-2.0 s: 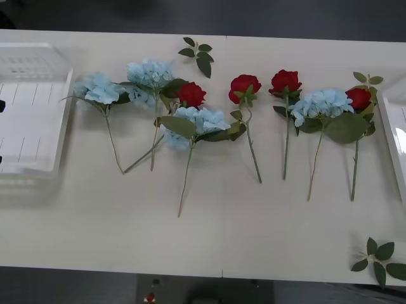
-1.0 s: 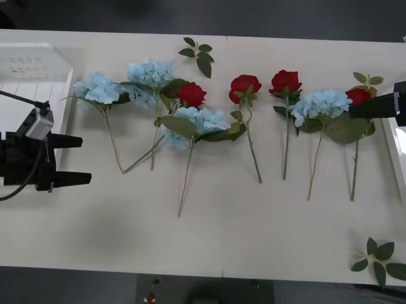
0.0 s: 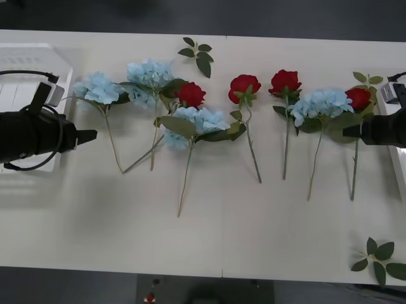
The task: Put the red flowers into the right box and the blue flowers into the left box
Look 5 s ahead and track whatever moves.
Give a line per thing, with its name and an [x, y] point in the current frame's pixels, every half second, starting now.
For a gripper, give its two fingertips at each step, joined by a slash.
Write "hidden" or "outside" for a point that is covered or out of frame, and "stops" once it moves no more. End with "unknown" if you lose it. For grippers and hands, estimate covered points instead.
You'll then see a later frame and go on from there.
blue hydrangea: [103, 109] [103, 109] [103, 109] [103, 109] [103, 109] [103, 109] [108, 110] [111, 113] [93, 103] [66, 84] [37, 63]
red rose: [359, 125] [359, 125] [359, 125] [359, 125] [357, 118] [377, 95] hidden hidden hidden hidden hidden
robot's left gripper: [93, 133]/[66, 119] [99, 121]/[70, 114] [112, 121]/[83, 116] [119, 133]/[91, 127] [130, 130]/[102, 125] [126, 126]/[100, 123] [112, 125]/[111, 125] [111, 125]/[111, 125] [103, 127]/[102, 127] [83, 100]/[83, 100] [33, 87]/[33, 87]
robot's right gripper: [346, 132]/[376, 133] [339, 139]/[369, 138] [332, 144]/[362, 145] [344, 152]/[356, 153] [350, 149]/[351, 149] [375, 113]/[375, 114] outside outside outside outside outside

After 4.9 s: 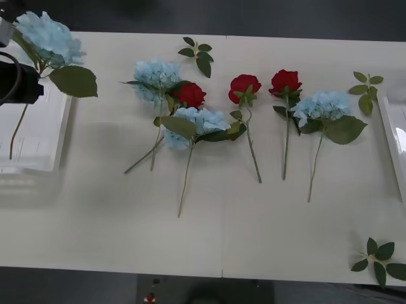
blue hydrangea: [44, 68] [6, 39] [8, 46] hidden hidden [2, 105] [4, 107] [5, 109] stops
blue hydrangea: [325, 130] [325, 130] [325, 130] [325, 130] [325, 130] [325, 130] [324, 125] [323, 121] [307, 107] [270, 80] [233, 54]
robot's left gripper: [41, 90]/[41, 90] outside outside outside outside outside [10, 109]/outside outside [39, 86]/[22, 98] [101, 98]/[82, 105] [115, 88]/[98, 97]
robot's right gripper: outside outside [401, 114]/outside [347, 146]/[376, 153] [327, 152]/[357, 154] [300, 146]/[328, 150] [305, 146]/[322, 148] [317, 149]/[317, 149] [332, 113]/[333, 113] [321, 87]/[321, 87] [230, 87]/[231, 87]

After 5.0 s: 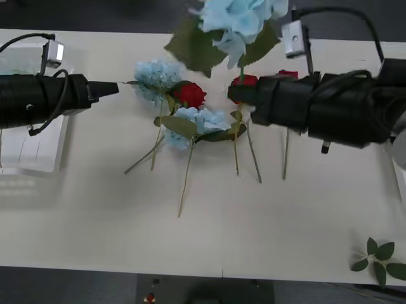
blue hydrangea: [233, 54] [198, 46] [177, 41] [172, 39] [171, 39] [172, 39] [173, 36] [166, 34] [127, 28] hidden hidden
robot's left gripper: [115, 88]/[98, 97] [123, 92]/[119, 96] [136, 97]/[138, 91] [175, 110]/[174, 98] [181, 111]/[179, 103] [180, 104]/[180, 104] [180, 104]/[180, 104] [180, 103]/[180, 103] [144, 86]/[144, 86] [74, 81]/[74, 81] outside
robot's right gripper: [230, 87]/[231, 87] [196, 86]/[196, 86] [180, 71]/[181, 70] [167, 70]/[167, 70] [167, 70]/[167, 70] [167, 70]/[168, 70] [160, 71]/[174, 69] [151, 73]/[181, 67] [189, 66]/[216, 63] [287, 66]/[315, 72] [304, 94]/[338, 101]

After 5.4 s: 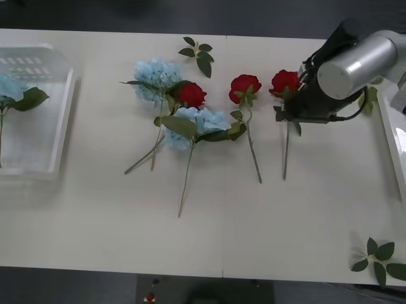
red rose: [286, 110] [286, 110] [285, 109] [283, 110] [308, 95] [389, 63] hidden hidden hidden hidden [402, 119]
robot's left gripper: outside outside outside outside [54, 91]/[41, 89] [106, 89]/[88, 87] [135, 94]/[114, 90] [154, 117]/[133, 109] [179, 119]/[157, 112] [178, 118]/[156, 111] [169, 115]/[146, 114]
robot's right gripper: [280, 118]/[313, 120] [264, 124]/[294, 127] [275, 126]/[289, 127] [282, 128]/[282, 128] [306, 117]/[307, 117] [403, 83]/[403, 83] outside outside outside [403, 97]/outside [311, 104]/[351, 110]

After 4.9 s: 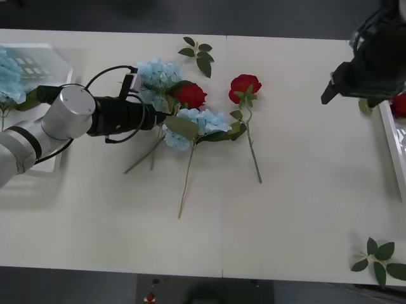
blue hydrangea: [159, 98] [159, 98] [159, 98] [159, 98] [161, 97] [157, 92] [119, 76] [61, 64] [48, 71] [17, 59] hidden
red rose: [246, 114] [246, 114] [246, 114] [247, 115] [253, 115] [270, 95] [316, 64] [382, 51] hidden hidden hidden
red rose: [175, 117] [175, 117] [175, 117] [175, 117] [171, 117] [166, 117] [140, 114] [93, 119] [82, 134] [84, 139] [84, 139]
robot's left gripper: [169, 116]/[146, 113] [169, 115]/[146, 114] [174, 113]/[150, 110] [168, 114]/[158, 112] [163, 113]/[163, 113] [162, 118]/[162, 117] [123, 93]/[123, 93] [43, 80]/[43, 80] [45, 87]/[44, 87] outside outside
robot's right gripper: [324, 101]/[365, 105] [249, 109]/[283, 120] [233, 114]/[264, 125] [238, 129]/[263, 138] [251, 132]/[251, 132] [258, 116]/[259, 116] [299, 74]/[300, 74] [396, 75]/[397, 75] outside outside outside

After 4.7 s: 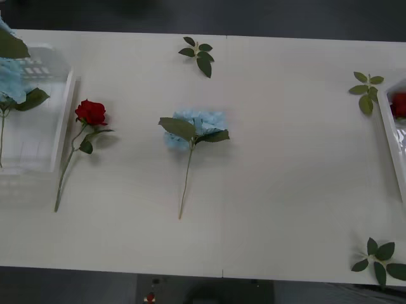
blue hydrangea: [1, 51] hidden [1, 63] [2, 72] [7, 80] [37, 94] stops
robot's left gripper: outside outside outside outside outside [10, 91]/outside [16, 104]/outside outside [23, 117]/[2, 118] [61, 128]/[39, 126] [90, 129]/[67, 124]
robot's right gripper: outside outside outside outside outside [393, 86]/outside [331, 84]/[368, 85] [307, 120]/[327, 93] [320, 120]/[323, 85] [314, 112]/[313, 76] [300, 136]/[299, 103]

